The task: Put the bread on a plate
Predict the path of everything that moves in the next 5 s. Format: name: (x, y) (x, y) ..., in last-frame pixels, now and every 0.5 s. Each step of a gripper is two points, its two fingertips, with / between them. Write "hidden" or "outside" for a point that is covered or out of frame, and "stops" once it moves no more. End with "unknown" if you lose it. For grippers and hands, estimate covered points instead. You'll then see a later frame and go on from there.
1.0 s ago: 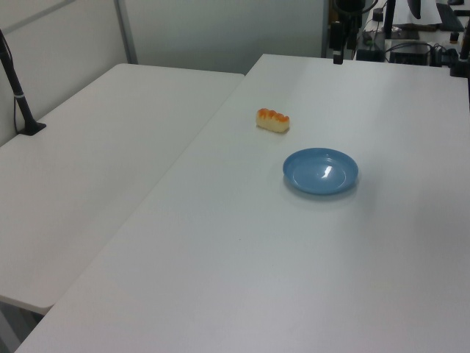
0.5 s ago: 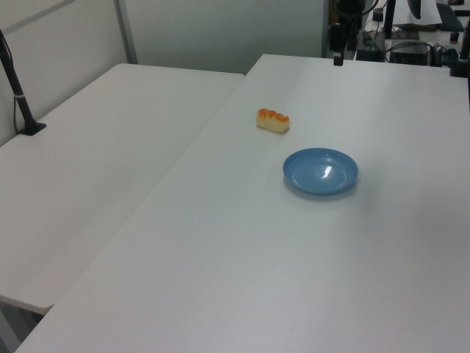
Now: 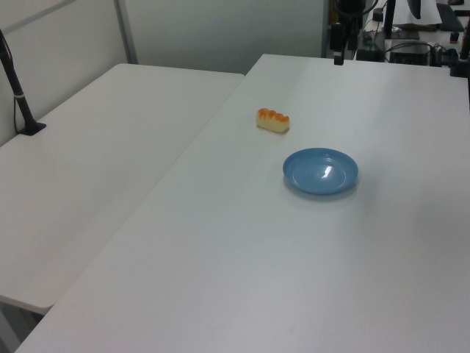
toy bread loaf: (272, 121) (272, 121) (272, 121) (272, 121) (272, 121) (272, 119) (267, 95) (282, 68) (296, 101) (307, 151) (316, 170)
gripper: (352, 51)/(339, 65) (340, 54)/(327, 68) (316, 68)/(300, 81) (294, 95)/(273, 104) (288, 110)/(268, 121) (281, 121)/(271, 127) (272, 93)/(264, 98) (289, 60)/(280, 65) (304, 104)/(296, 112) (315, 149)/(309, 160) (323, 161)/(312, 183)

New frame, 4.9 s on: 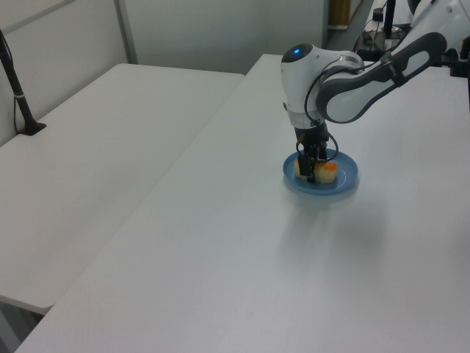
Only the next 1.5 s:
gripper: (323, 162)/(313, 183) (319, 125)/(306, 145) (347, 71)/(334, 87) unknown

